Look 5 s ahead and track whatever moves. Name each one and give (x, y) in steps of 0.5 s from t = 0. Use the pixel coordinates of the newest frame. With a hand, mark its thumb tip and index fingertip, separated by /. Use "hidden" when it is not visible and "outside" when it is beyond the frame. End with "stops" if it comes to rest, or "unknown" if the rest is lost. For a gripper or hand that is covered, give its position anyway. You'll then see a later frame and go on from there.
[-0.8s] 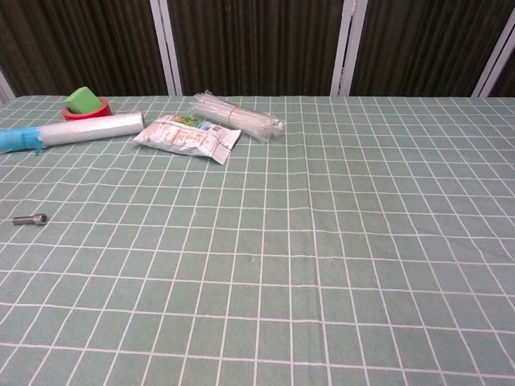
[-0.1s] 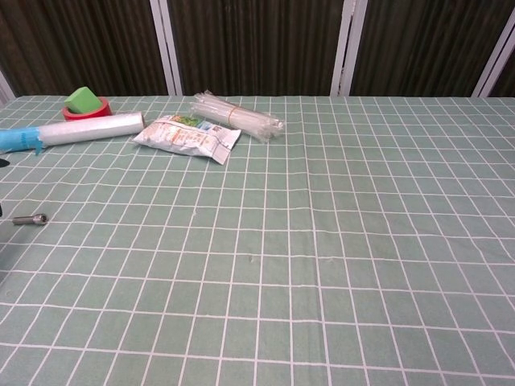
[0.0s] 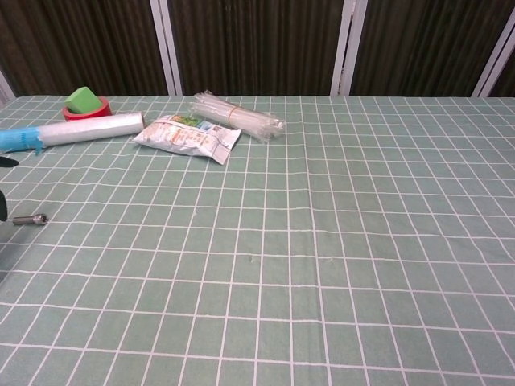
silver metal bolt: (31, 220) (31, 220) (31, 220) (31, 220) (30, 220) (30, 218) (38, 208) (52, 205) (60, 207) (60, 208) (60, 212)
left robot hand: (0, 233)/(4, 220) (6, 225)/(15, 211) (11, 220)/(23, 207) (13, 223)/(20, 215) (15, 224)/(22, 216) (17, 222)/(21, 214) (23, 209)/(28, 202) (37, 202)/(42, 196) (47, 203)/(51, 198) (52, 203)/(58, 197) (59, 206)/(68, 195)

